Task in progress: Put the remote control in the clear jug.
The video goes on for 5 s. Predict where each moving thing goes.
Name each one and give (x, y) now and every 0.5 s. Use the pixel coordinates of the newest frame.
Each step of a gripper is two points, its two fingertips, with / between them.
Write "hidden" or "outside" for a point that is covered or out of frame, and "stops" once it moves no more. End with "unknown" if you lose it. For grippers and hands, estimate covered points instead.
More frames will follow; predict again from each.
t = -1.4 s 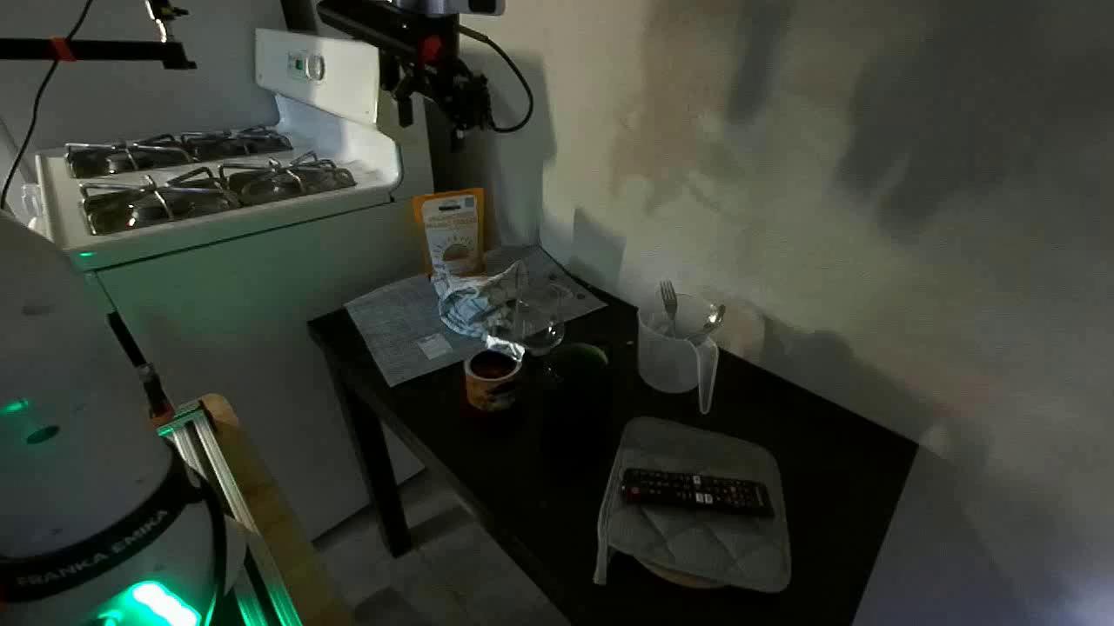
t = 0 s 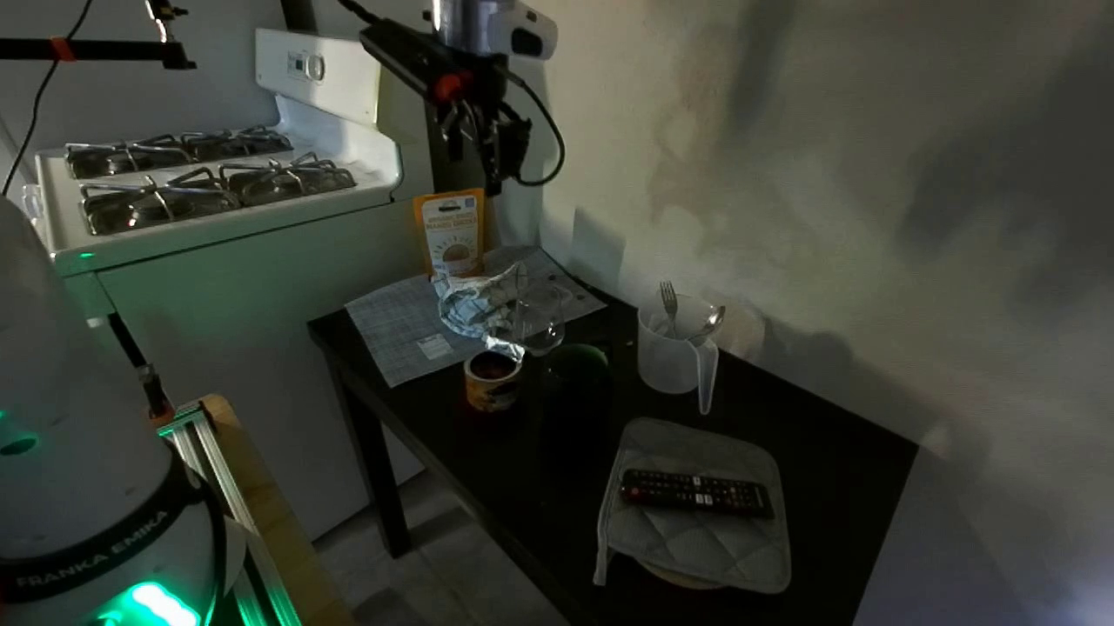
gripper: (493, 193)/(456, 163) (532, 313)/(512, 265) (540, 341)/(531, 285) (603, 475)/(594, 397) (683, 548)/(668, 460) (706, 547)/(687, 461) (759, 534)/(732, 455) (752, 520)/(730, 452) (751, 530)/(731, 463) (752, 532)/(735, 471) (754, 527)/(742, 484)

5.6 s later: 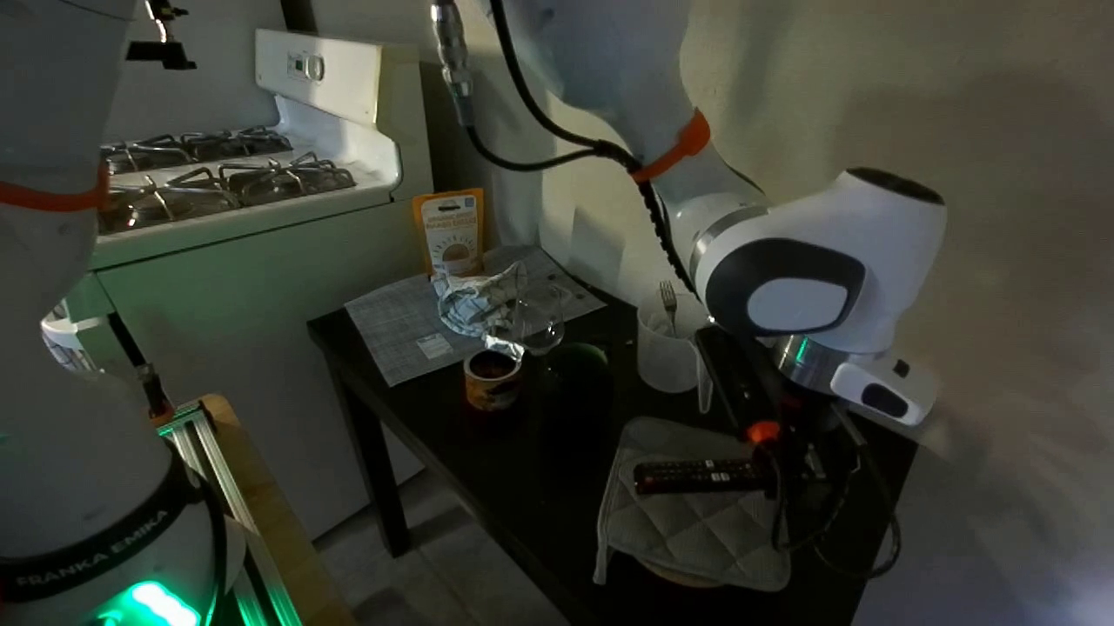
black remote control: (710, 475) (783, 381) (796, 309) (772, 304) (760, 293) (741, 279) (715, 280) (697, 298) (688, 308) (686, 316) (685, 325)
gripper: (772, 504)/(758, 472) (849, 400)/(826, 371) (860, 299)/(836, 277) (835, 287)/(812, 267) (821, 270)/(798, 252) (795, 231)/(773, 217) (762, 250)/(742, 238) (737, 274)/(719, 263) (721, 295)/(703, 283) (721, 307)/(698, 290) (751, 272)/(712, 247)

